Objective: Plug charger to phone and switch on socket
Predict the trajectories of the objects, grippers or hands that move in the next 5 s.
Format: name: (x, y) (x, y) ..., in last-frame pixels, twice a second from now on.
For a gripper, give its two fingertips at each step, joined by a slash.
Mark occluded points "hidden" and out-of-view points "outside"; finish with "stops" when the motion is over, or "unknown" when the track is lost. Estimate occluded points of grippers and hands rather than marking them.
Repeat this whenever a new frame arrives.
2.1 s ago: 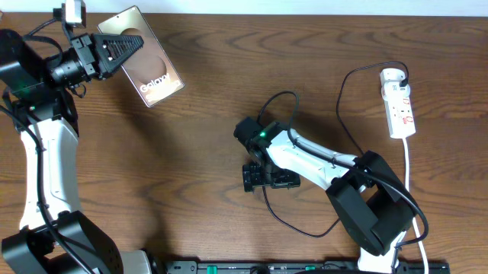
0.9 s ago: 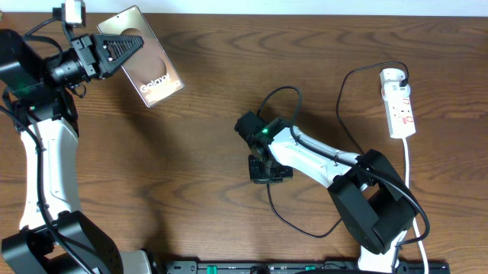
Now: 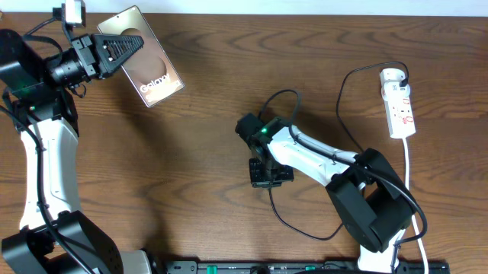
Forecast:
Galaxy smartphone: (141, 56) (141, 56) (141, 56) (145, 57) (165, 59) (164, 56) (163, 54) stops
black charger cable: (339, 159) (335, 155) (316, 138) (309, 133) (301, 124) (300, 123) (299, 122) stops
robot's left gripper: (146, 44)/(146, 44) (146, 44)/(146, 44) (146, 44)/(146, 44) (151, 44)/(151, 44) (171, 47)/(171, 47) (170, 44)/(170, 44) (170, 42)/(170, 42) (168, 42)/(168, 42) (170, 42)/(170, 43) (170, 43)/(170, 43) (169, 39)/(169, 39)
robot's right gripper: (269, 186)/(269, 186) (268, 187)/(268, 187) (220, 128)/(220, 128) (215, 139)/(215, 139) (201, 118)/(201, 118) (199, 118)/(199, 118) (198, 117)/(198, 117) (199, 122)/(199, 122) (192, 125)/(192, 125) (194, 115)/(194, 115) (194, 115)/(194, 115)

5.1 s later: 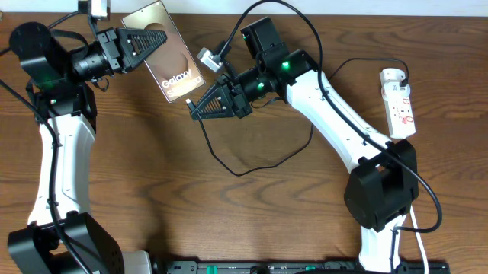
Galaxy smartphone: (163, 52) (163, 53) (163, 54) (164, 55) (164, 56) (163, 54) (160, 50) (158, 49) (154, 51) (134, 63) (132, 96)
black charger cable: (296, 120) (296, 120) (296, 120) (296, 120) (296, 120) (295, 120) (294, 118) (293, 117) (291, 117) (286, 119) (289, 130)
robot's left gripper: (169, 39)/(169, 39) (170, 41)/(170, 41) (170, 41)/(170, 41) (170, 42)/(170, 42) (171, 43)/(171, 43) (171, 44)/(171, 44) (167, 38)/(167, 38) (165, 36)/(165, 36) (165, 42)/(165, 42) (126, 42)/(126, 42) (132, 89)/(132, 88)
robot's right gripper: (194, 115)/(194, 115) (193, 115)/(193, 115) (193, 114)/(193, 114) (193, 114)/(193, 114) (194, 114)/(194, 114) (193, 113)/(193, 113) (189, 106)/(189, 106) (187, 102)/(187, 102) (192, 108)/(183, 94) (194, 97)/(193, 87) (233, 94)/(265, 92)

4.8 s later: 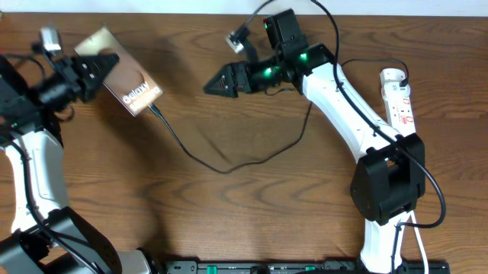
Galaxy smartphone: (119, 72) (151, 132) (165, 155) (171, 159) (175, 159) stops
black charger cable: (283, 121) (298, 145) (303, 152) (306, 153) (309, 153) stops
robot's left gripper: (121, 62)/(121, 62) (147, 122)/(147, 121) (158, 151)/(158, 150) (159, 154)/(162, 151) (159, 165)/(170, 148) (150, 176)/(167, 151) (121, 138)/(155, 126) (124, 108)/(161, 98) (127, 98)/(164, 84) stops
robot's right gripper: (209, 90)/(230, 88) (260, 75)/(297, 72) (274, 66)/(316, 63) (276, 66)/(317, 63) (276, 66)/(317, 63) (280, 66)/(322, 63) (360, 28)/(408, 36) (462, 19)/outside (410, 73)/(438, 84) (388, 82)/(412, 90) (388, 87)/(414, 97)

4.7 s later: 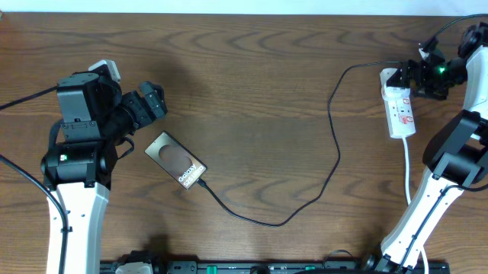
robot's left gripper: (128, 102)/(165, 87) (128, 102)/(165, 87) (128, 102)/(165, 87) (128, 102)/(165, 87) (128, 102)/(165, 87) (128, 103)/(165, 88) (103, 126)/(147, 118) (112, 153)/(151, 147) (122, 160)/(163, 156) stops
robot's right gripper: (389, 83)/(414, 93) (384, 88)/(409, 98) (379, 89)/(405, 99) (412, 75)/(445, 90) (456, 42)/outside stops

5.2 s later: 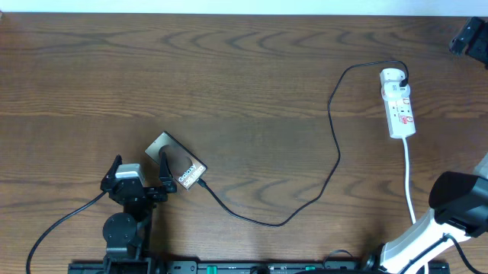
robot's right gripper: (455, 42)/outside (457, 27)/outside (377, 6)/(421, 10) (363, 89)/(407, 88) (351, 144)/(392, 142) (355, 157)/(396, 157) (360, 155)/(403, 155) stops

